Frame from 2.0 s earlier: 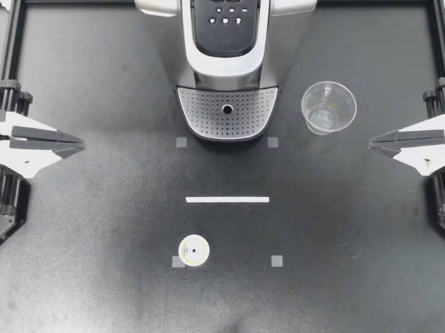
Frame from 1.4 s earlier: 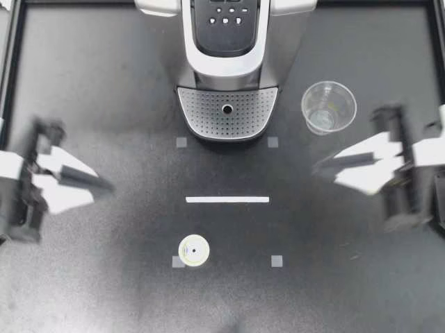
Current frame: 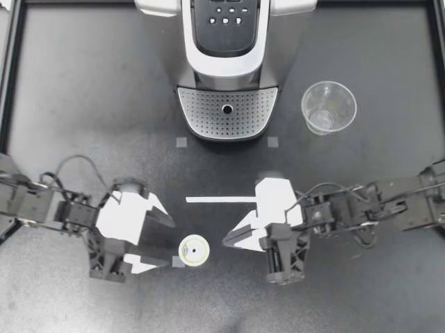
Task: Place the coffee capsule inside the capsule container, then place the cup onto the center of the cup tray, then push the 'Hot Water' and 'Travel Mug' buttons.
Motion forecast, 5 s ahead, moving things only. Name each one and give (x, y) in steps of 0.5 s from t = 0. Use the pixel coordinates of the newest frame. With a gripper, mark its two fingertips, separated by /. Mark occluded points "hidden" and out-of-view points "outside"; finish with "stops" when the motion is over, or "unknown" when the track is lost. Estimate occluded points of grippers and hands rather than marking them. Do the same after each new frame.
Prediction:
white coffee capsule: (194, 250) (194, 250) (194, 250) (194, 251) (193, 251) (191, 250) (189, 245) (188, 241) (187, 239) (188, 239) (190, 231)
silver and black coffee machine lid: (225, 35) (225, 35) (225, 35) (225, 35) (225, 35) (225, 35) (225, 35) (225, 34) (225, 34) (225, 25) (225, 15)
robot's left gripper: (176, 221)/(165, 268) (185, 228)/(172, 274) (195, 230)/(183, 276) (202, 233)/(190, 278) (205, 234)/(194, 277) (201, 240)/(193, 269) (199, 235)/(191, 267) (196, 228)/(188, 260) stops
robot's right gripper: (226, 241)/(226, 239) (219, 246)/(219, 243) (215, 249)/(215, 246) (214, 250)/(214, 248) (211, 251)/(211, 248) (213, 251)/(213, 249) (227, 187)/(227, 184) (237, 95)/(238, 92) (245, 70)/(246, 68) (242, 30)/(243, 28) outside

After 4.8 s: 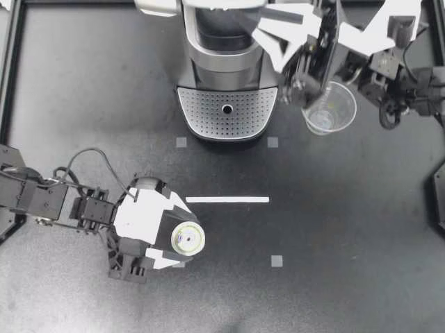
white coffee capsule: (188, 239) (193, 219) (196, 174) (200, 129) (206, 100) (215, 81) (220, 74) (223, 69) (225, 64) stops
silver and black coffee machine lid: (225, 18) (225, 10) (225, 7) (225, 3) stops
robot's left gripper: (198, 226)/(190, 259) (203, 210)/(195, 243) (207, 131)/(198, 168) (208, 106)/(200, 143) (213, 83)/(206, 120) (223, 62)/(217, 99) (229, 52)/(223, 91) (231, 40)/(224, 93) (230, 36)/(223, 94) (216, 65)/(211, 125) (157, 126)/(154, 187)
robot's right gripper: (244, 9)/(245, 6) outside outside outside outside outside outside outside outside outside outside

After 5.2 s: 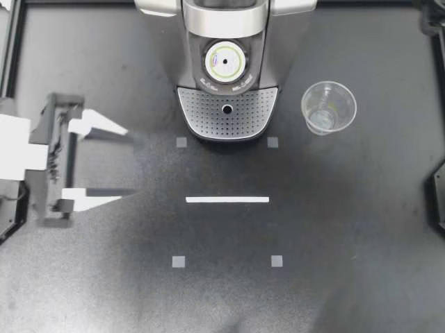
silver and black coffee machine lid: (225, 3) (225, 8) (225, 14) (225, 20) (225, 27) (225, 32) stops
robot's left gripper: (141, 146)/(136, 195) (133, 162)/(128, 196) (129, 160)/(125, 194) (129, 158)/(124, 193) (130, 159)/(125, 193) (131, 160)/(126, 194) (133, 162)/(128, 196) (133, 153)/(129, 186) (132, 151)/(129, 184) stops
robot's right gripper: outside outside outside outside (257, 5)/(258, 2) (265, 20)/(266, 18) (340, 72)/(341, 72) (365, 95)/(367, 95) (356, 95)/(375, 95) (355, 99)/(374, 99) (349, 102)/(369, 101)

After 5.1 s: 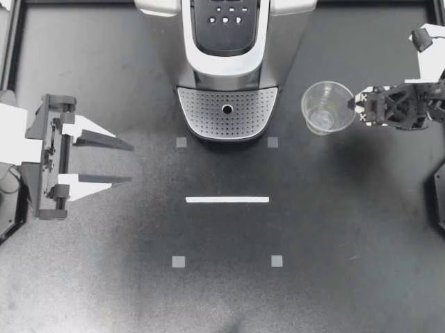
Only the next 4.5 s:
clear plastic cup: (328, 108) (329, 117) (303, 113) (265, 100) (237, 99) stops
robot's left gripper: (132, 149)/(129, 182) (131, 150)/(128, 182) (129, 149)/(127, 182) (129, 149)/(127, 182) (128, 151)/(126, 183) (120, 149)/(118, 181) (119, 150)/(117, 182) (119, 150)/(116, 182) (119, 150)/(116, 182) (126, 156)/(122, 188)
robot's right gripper: (349, 102)/(368, 102) (354, 105)/(358, 105) (329, 101)/(332, 101) (287, 86)/(289, 86) (261, 85)/(264, 85) (260, 85)/(263, 85) (262, 88)/(266, 88) (252, 83)/(272, 83) (280, 85)/(298, 82) (288, 152)/(294, 122)

